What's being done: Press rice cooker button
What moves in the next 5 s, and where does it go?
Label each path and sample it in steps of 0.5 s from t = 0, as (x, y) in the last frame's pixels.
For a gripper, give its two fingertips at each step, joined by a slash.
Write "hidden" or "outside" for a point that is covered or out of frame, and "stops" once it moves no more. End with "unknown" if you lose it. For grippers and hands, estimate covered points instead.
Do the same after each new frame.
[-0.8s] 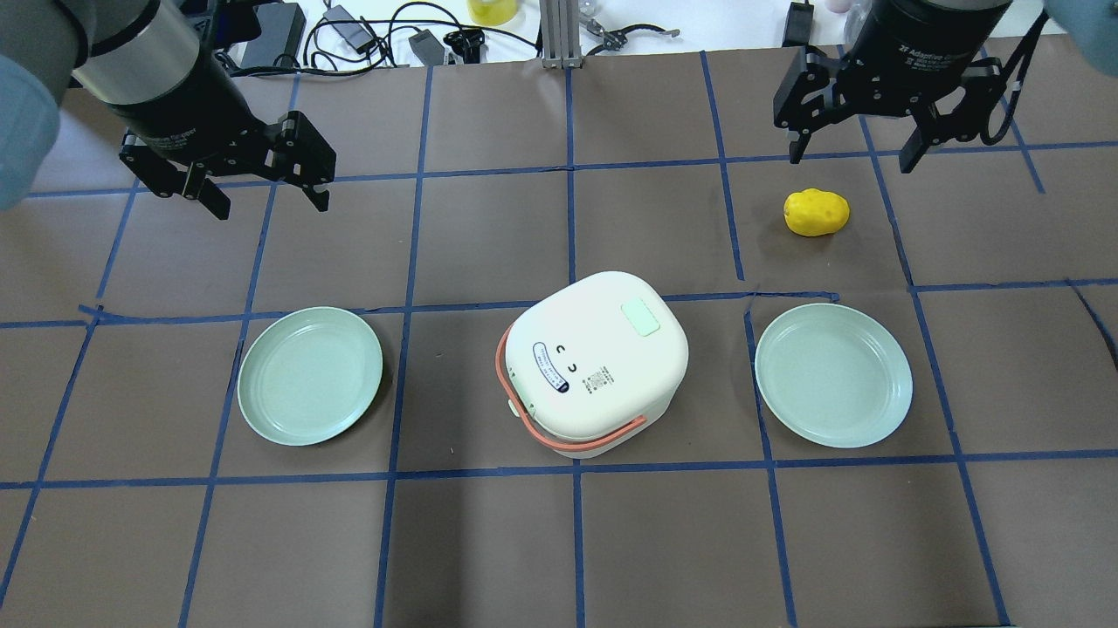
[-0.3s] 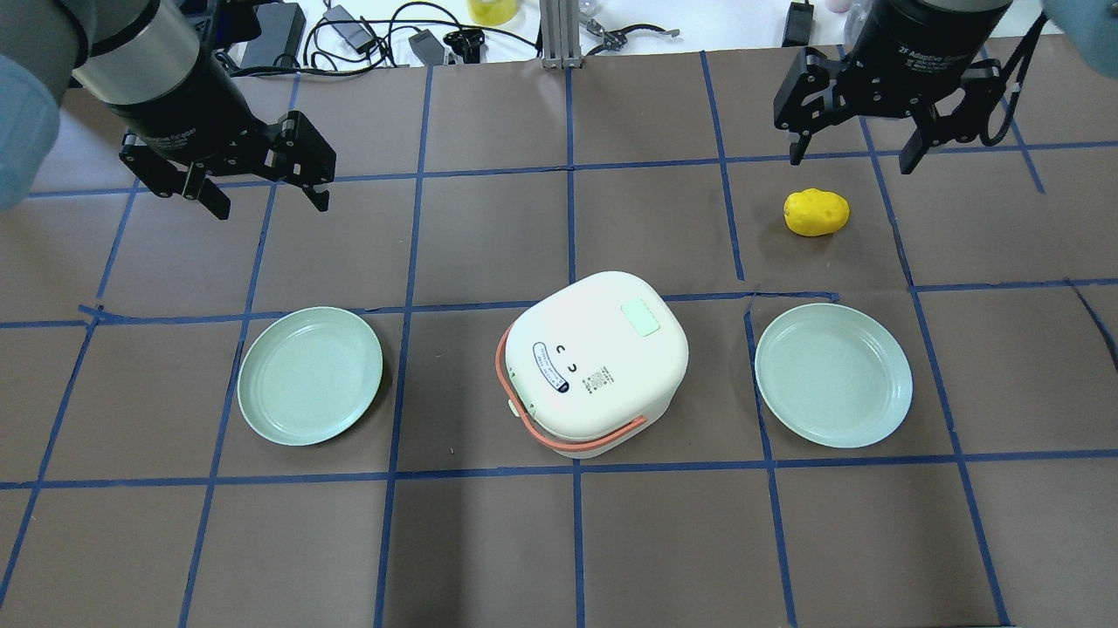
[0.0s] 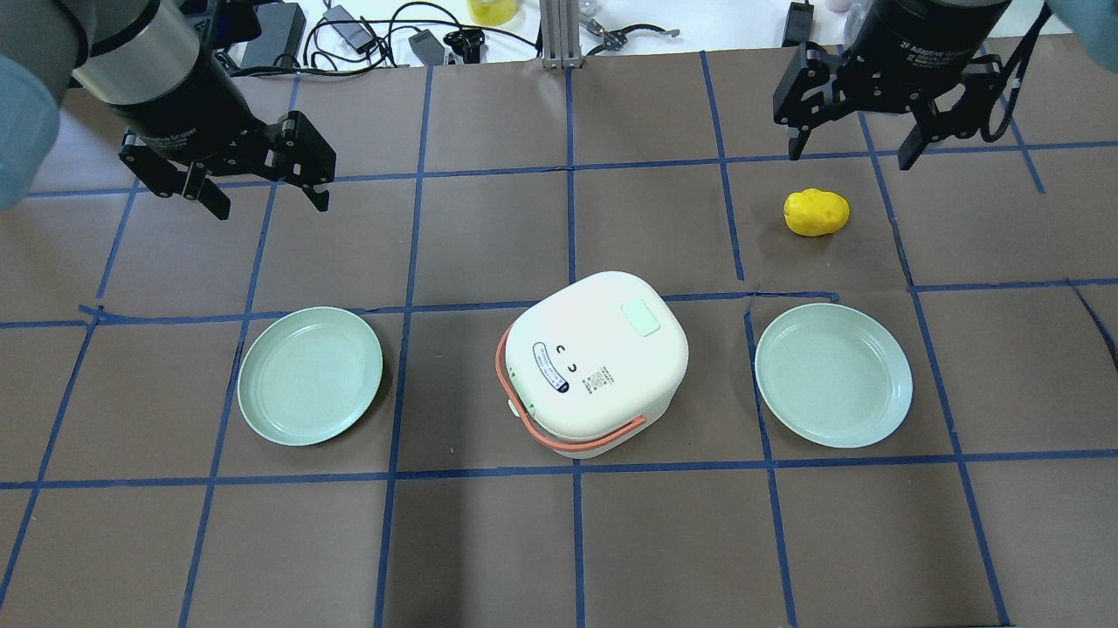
robot's right gripper: (797, 153)/(899, 161) (795, 150)/(896, 159) (797, 153)/(898, 162) (791, 168)/(884, 177) (775, 195)/(817, 198) (735, 242)/(735, 242) (682, 271)/(682, 271) (658, 295)/(658, 295) (651, 305)/(651, 305) stops

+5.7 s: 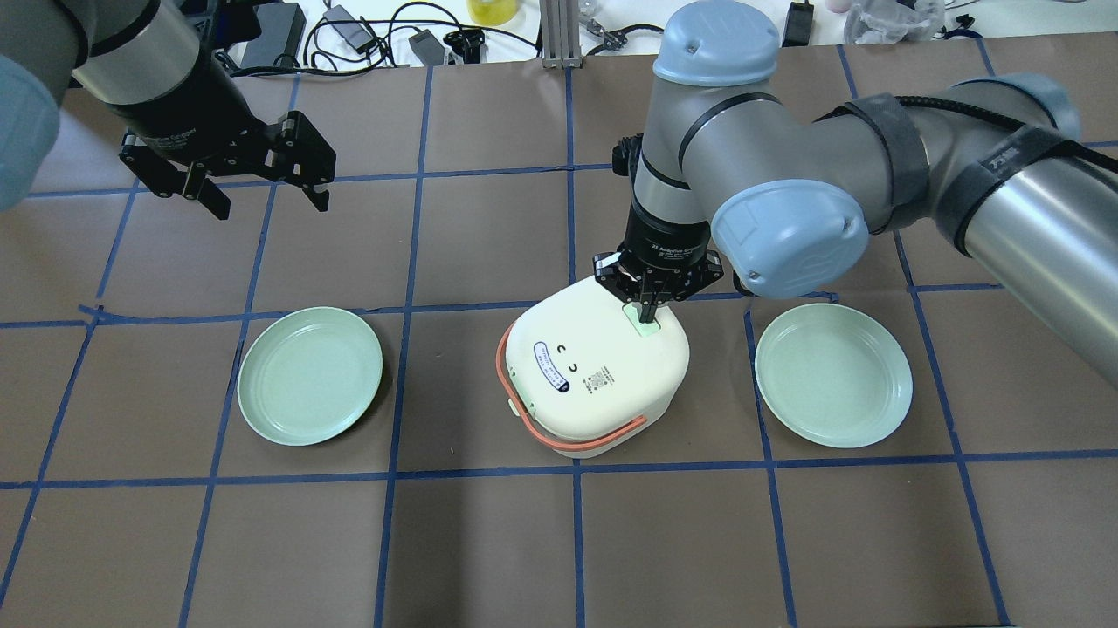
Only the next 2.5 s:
robot's right gripper: (647, 316)/(647, 316) (644, 291)/(645, 291) (632, 189)/(705, 200) (710, 143)/(802, 152) (778, 145)/(876, 150) (785, 149)/(885, 155)

